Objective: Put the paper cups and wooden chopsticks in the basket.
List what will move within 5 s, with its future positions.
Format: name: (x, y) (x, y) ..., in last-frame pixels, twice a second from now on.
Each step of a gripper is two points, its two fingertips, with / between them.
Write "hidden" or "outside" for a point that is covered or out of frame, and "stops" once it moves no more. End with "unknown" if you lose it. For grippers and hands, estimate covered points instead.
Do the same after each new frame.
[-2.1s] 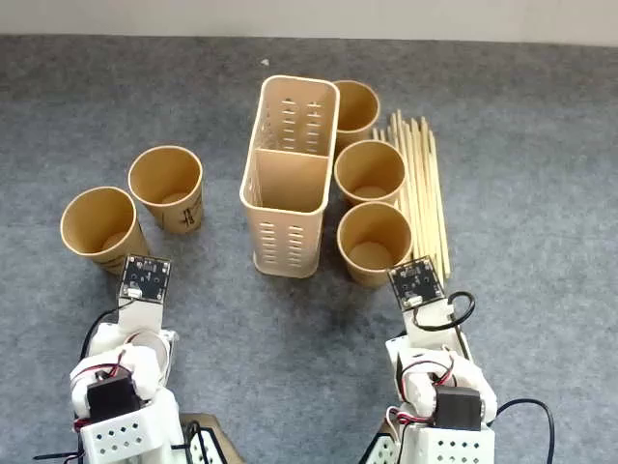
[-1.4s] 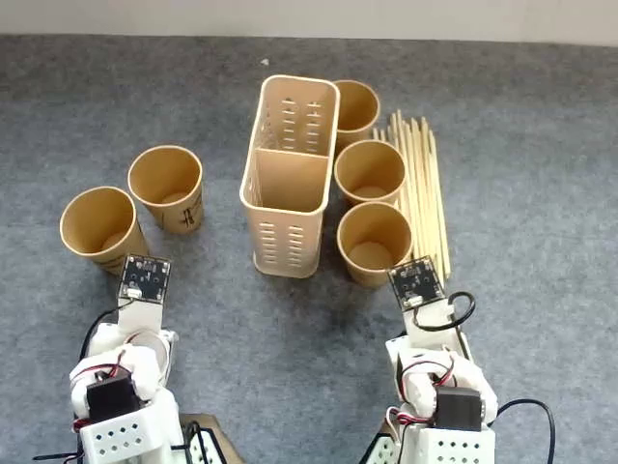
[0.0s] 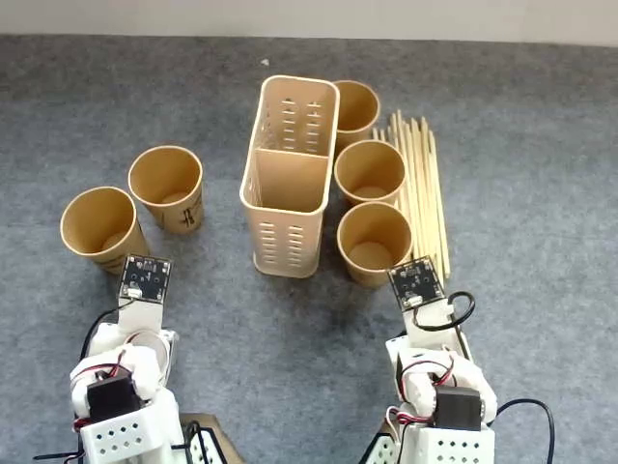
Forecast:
brown paper cup: (104, 230) (104, 230) (104, 230) (104, 230) (102, 229) (97, 226) (77, 193) (119, 106) (252, 60) (296, 91) (296, 110)
left gripper: (151, 307)/(143, 307) (151, 307)/(143, 307) (145, 300)/(135, 299) (109, 243)/(63, 236) (86, 214)/(28, 207) (80, 218)/(50, 217) (54, 183)/(46, 184) (94, 107)/(86, 108) (226, 71)/(218, 70) (258, 82)/(238, 84) (224, 57)/(173, 65)
right gripper: (410, 309)/(418, 307) (408, 309)/(416, 307) (439, 304)/(448, 303) (440, 304)/(449, 303) (440, 304)/(449, 304) (440, 304)/(449, 304) (440, 304)/(448, 304) (437, 304)/(446, 303) stops

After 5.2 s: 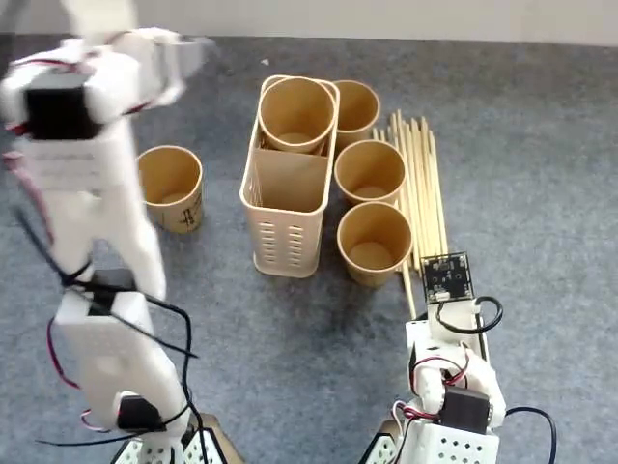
brown paper cup: (167, 188) (167, 188) (167, 188) (167, 188) (167, 188) (154, 170) (138, 88) (302, 96) (293, 106) (289, 110) (289, 110)
brown paper cup: (374, 244) (374, 244) (374, 244) (376, 244) (377, 244) (376, 254) (382, 245) (421, 235) (423, 235) (425, 228) (406, 197)
left gripper: (210, 46)/(147, 58) (165, 86)/(101, 99) (141, 121)/(82, 133) (149, 150)/(102, 158) (157, 179)/(123, 182) (138, 169)/(120, 170) (110, 94)/(102, 94) (271, 101)/(264, 98) (265, 111)/(256, 108) (260, 57)/(200, 76) (249, 46)/(179, 67)
right gripper: (435, 304)/(443, 303) (395, 268)/(423, 262) (374, 247)/(410, 240) (381, 250)/(409, 245) (388, 252)/(408, 249) (395, 255)/(408, 253) (408, 235)/(417, 233) (449, 225)/(458, 225) (451, 225)/(460, 225) (452, 216)/(460, 216) (435, 191)/(444, 189)

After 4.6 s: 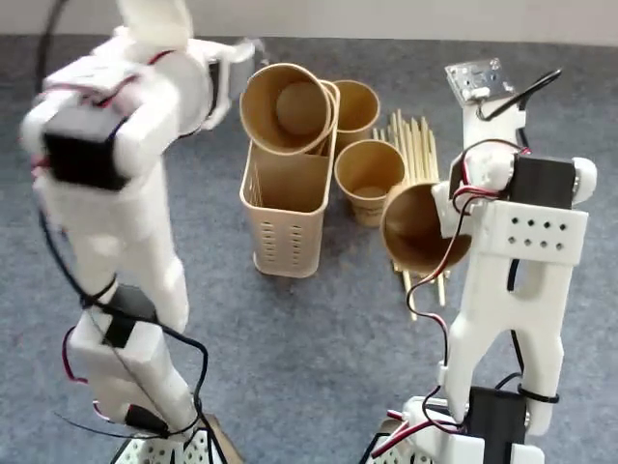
brown paper cup: (296, 118) (296, 118) (296, 118) (296, 118) (235, 120) (204, 136) (173, 153) (148, 166) stops
brown paper cup: (288, 110) (289, 110) (291, 110) (291, 110) (219, 77) (159, 118) (99, 159) (50, 191) stops
brown paper cup: (425, 227) (402, 190) (379, 153) (351, 154) (288, 106) (313, 139) (338, 173) (359, 201) (360, 209) stops
beige plastic basket: (289, 177) (289, 177) (289, 177) (289, 177) (256, 175) (230, 182) (204, 189) (183, 195) stops
left gripper: (259, 46)/(188, 70) (247, 45)/(177, 67) (235, 44)/(166, 64) (238, 82)/(174, 91) (108, 66)/(43, 87) (120, 111)/(67, 123) (132, 156)/(90, 159) (142, 192)/(108, 188) (142, 193)/(108, 189) (241, 194)/(205, 187) (271, 220)/(237, 202)
right gripper: (452, 215)/(461, 215) (431, 185)/(440, 182) (409, 155)/(419, 150) (383, 157)/(393, 151) (317, 108)/(326, 102) (341, 136)/(351, 131) (366, 163)/(375, 159) (385, 187)/(395, 184) (386, 196)/(396, 193) stops

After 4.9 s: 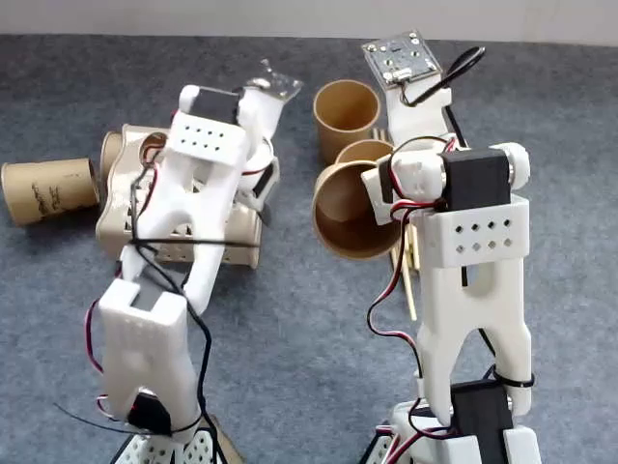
brown paper cup: (148, 166) (155, 152) (160, 150) (162, 151) (162, 152) (162, 152) (190, 130) (267, 125) (283, 128) (287, 129) (292, 131)
brown paper cup: (360, 209) (360, 209) (389, 202) (413, 200) (464, 207) (535, 223) (564, 230) (564, 230) (561, 229) (525, 218) (481, 206)
beige plastic basket: (183, 195) (195, 188) (186, 183) (181, 186) (181, 188) (181, 188) (209, 177) (262, 182) (270, 185) (273, 186) (278, 188)
left gripper: (265, 218)/(232, 201) (298, 228)/(259, 205) (327, 256)/(292, 226) (306, 236)/(273, 211) (285, 204)/(248, 188) (272, 205)/(239, 194) (305, 230)/(275, 218) (344, 281)/(313, 258) (355, 263)/(322, 242) (269, 240)/(238, 228) (160, 221)/(132, 219)
right gripper: (386, 196)/(396, 193) (386, 196)/(396, 193) (416, 193)/(426, 192) (442, 198)/(451, 198) (492, 211)/(501, 214) (561, 231)/(570, 236) (589, 240)/(598, 246) (589, 240)/(598, 246) (586, 238)/(595, 244) (551, 227)/(560, 231) (509, 213)/(518, 216)

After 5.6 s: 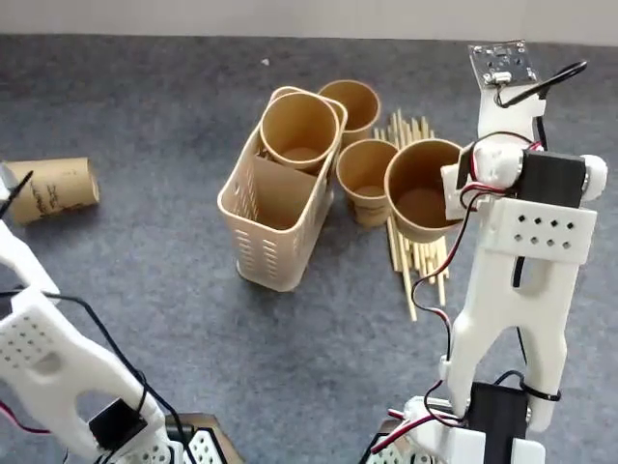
brown paper cup: (50, 191) (66, 171) (67, 154) (39, 152) (43, 153) (40, 154) (40, 154) (40, 154) (39, 148) (92, 120) (116, 109)
brown paper cup: (429, 190) (429, 190) (429, 191) (429, 191) (421, 192) (408, 196) (405, 205) (401, 218) stops
left gripper: (29, 198)/(5, 208) (69, 204)/(35, 204) (101, 207)/(61, 202) (90, 185)/(49, 186) (71, 155)/(23, 160) outside outside outside (23, 162)/(3, 164) (58, 145)/(34, 143) (54, 121)/(17, 121)
right gripper: (458, 197)/(467, 198) (458, 197)/(467, 198) (458, 197)/(467, 198) (458, 198)/(467, 199) (450, 198)/(460, 199) (436, 202)/(446, 202) (431, 210)/(441, 210) (426, 220)/(436, 220) stops

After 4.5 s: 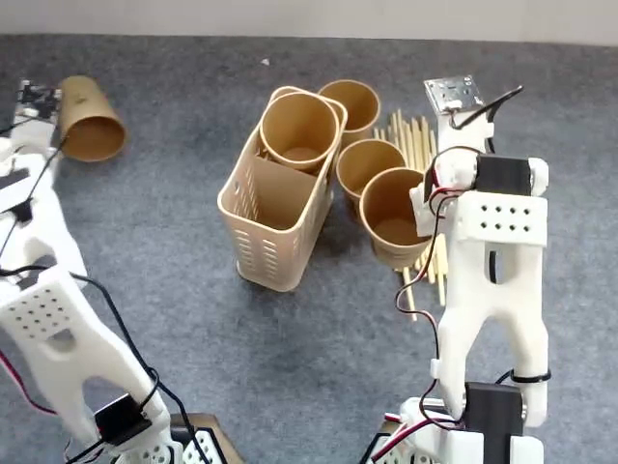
brown paper cup: (92, 120) (116, 109) (99, 113) (78, 121) (70, 128) (71, 130) (136, 83) (255, 141) (279, 148) (277, 135) (294, 108)
left gripper: (58, 145)/(34, 143) (54, 121)/(17, 121) (92, 113)/(61, 115) (94, 127)/(73, 116) (69, 135)/(48, 126) (65, 140)/(55, 135) (116, 90)/(109, 85) (231, 147)/(224, 139) (253, 143)/(246, 134) (249, 116)/(241, 106) (265, 95)/(247, 70)

